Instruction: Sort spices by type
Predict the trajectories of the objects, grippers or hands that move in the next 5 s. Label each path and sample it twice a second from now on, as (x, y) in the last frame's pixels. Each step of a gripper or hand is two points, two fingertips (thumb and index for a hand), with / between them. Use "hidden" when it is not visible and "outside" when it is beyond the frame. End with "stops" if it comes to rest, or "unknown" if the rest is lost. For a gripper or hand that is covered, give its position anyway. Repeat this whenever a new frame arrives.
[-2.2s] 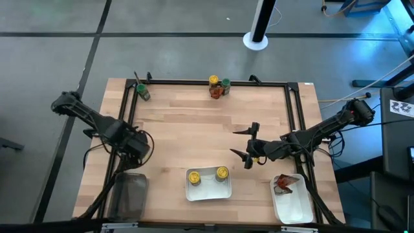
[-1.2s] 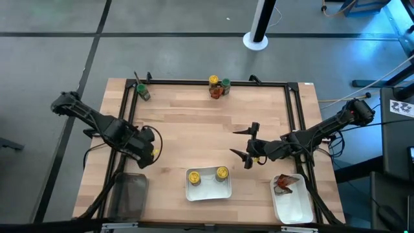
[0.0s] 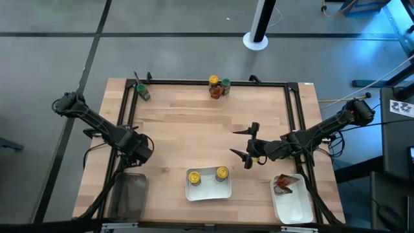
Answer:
robot's left gripper: (127, 139)/(129, 156) (128, 142)/(129, 155) (127, 144)/(128, 153) (126, 145)/(128, 152) (128, 147)/(129, 152) (129, 146)/(130, 152) (129, 145)/(133, 155) (127, 144)/(131, 156) (124, 144)/(127, 155) (125, 146)/(126, 157) (126, 148)/(126, 157)

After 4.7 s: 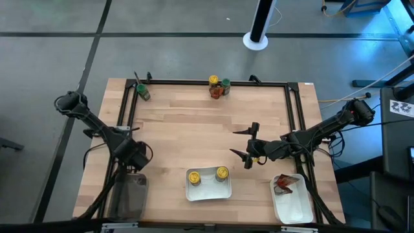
robot's left gripper: (127, 147)/(126, 158) (126, 148)/(126, 157) (125, 148)/(126, 157) (128, 153)/(130, 161) (126, 165)/(131, 173) (120, 181)/(127, 187) (120, 185)/(128, 189) (122, 183)/(130, 187) (123, 184)/(131, 189) (120, 181)/(131, 188) (124, 168)/(135, 175)

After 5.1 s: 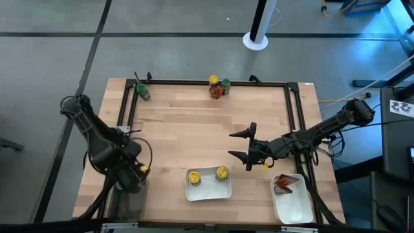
human hand: outside outside outside outside outside outside (248, 222)/(246, 209) (247, 223)/(244, 210) (245, 225)/(242, 212) (243, 226)/(239, 214) (242, 227)/(238, 215)
robot's left gripper: (130, 163)/(141, 169) (151, 137)/(161, 143) (167, 111)/(177, 119) (192, 114)/(198, 125) (202, 107)/(205, 119) (197, 106)/(201, 117) (195, 104)/(199, 115) stops
robot's right gripper: (228, 151)/(229, 135) (228, 151)/(229, 135) (227, 147)/(230, 131) (226, 134)/(231, 119) (227, 111)/(233, 97) (222, 93)/(227, 79) (219, 88)/(224, 76) (217, 92)/(221, 80) (216, 95)/(219, 83) (216, 99)/(219, 87) (216, 100)/(219, 88)

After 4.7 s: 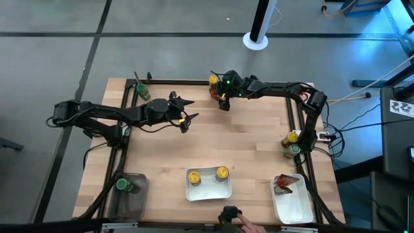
red spice packet: (216, 92) (216, 92) (216, 92) (215, 93) (219, 97) (241, 118) (258, 139) (267, 162) (276, 184) (280, 194) (280, 195)
robot's left gripper: (194, 103)/(199, 113) (194, 102)/(199, 113) (195, 102)/(199, 113) (195, 102)/(199, 113) (195, 102)/(199, 113) (194, 103)/(199, 113) (195, 103)/(199, 113) (196, 100)/(200, 111) (196, 96)/(201, 108) stops
robot's right gripper: (216, 99)/(218, 87) (217, 101)/(219, 90) (217, 100)/(219, 92) (218, 96)/(219, 95) (222, 101)/(222, 100) (244, 119)/(244, 117) (263, 144)/(263, 142) (275, 172)/(275, 170) (284, 197)/(284, 196) (284, 197)/(285, 195) (280, 197)/(280, 195)

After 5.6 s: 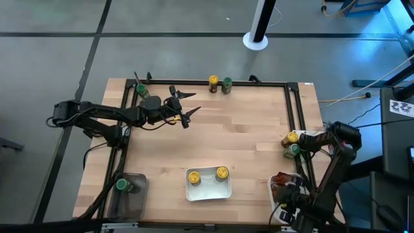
yellow-capped spice jar: (290, 139) hidden hidden hidden hidden (290, 139) (290, 139) (289, 139) (279, 134) (260, 131) (239, 130)
robot's left gripper: (196, 94)/(201, 106) (196, 94)/(201, 106) (196, 94)/(201, 106) (196, 95)/(201, 107) (196, 94)/(201, 106) (196, 94)/(201, 106) (196, 94)/(201, 106) (196, 94)/(201, 106) (196, 94)/(201, 106) (205, 107)/(207, 119) (217, 119)/(217, 124)
robot's right gripper: (280, 200)/(283, 191) (275, 180)/(280, 171) (265, 158)/(271, 150) (278, 141)/(291, 132) (285, 140)/(297, 129) (287, 140)/(296, 130) (289, 145)/(296, 133) (290, 142)/(294, 134) (281, 137)/(285, 128) (253, 130)/(257, 121) (239, 133)/(242, 123)

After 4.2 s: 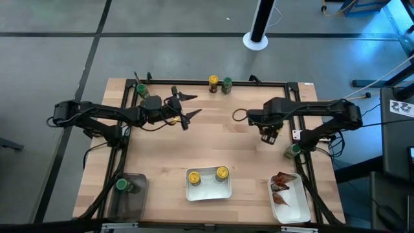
yellow-capped spice jar: (273, 131) (252, 131) (230, 130) (230, 130) (228, 131) (221, 151) (214, 169) (210, 175) (210, 171) stops
robot's left gripper: (198, 97)/(202, 110) (212, 114)/(212, 123) (220, 122)/(220, 127) (222, 126)/(222, 130) (221, 126)/(221, 129) (203, 121)/(204, 125) (201, 120)/(201, 124) (198, 123)/(199, 126) stops
robot's right gripper: (271, 132)/(275, 123) (245, 133)/(248, 123) (237, 133)/(240, 123) (231, 131)/(234, 121) (227, 131)/(230, 121) (224, 148)/(224, 137) (215, 171)/(214, 160) (211, 176)/(210, 165) (209, 171)/(209, 160) (208, 171)/(207, 158) (214, 166)/(213, 150)

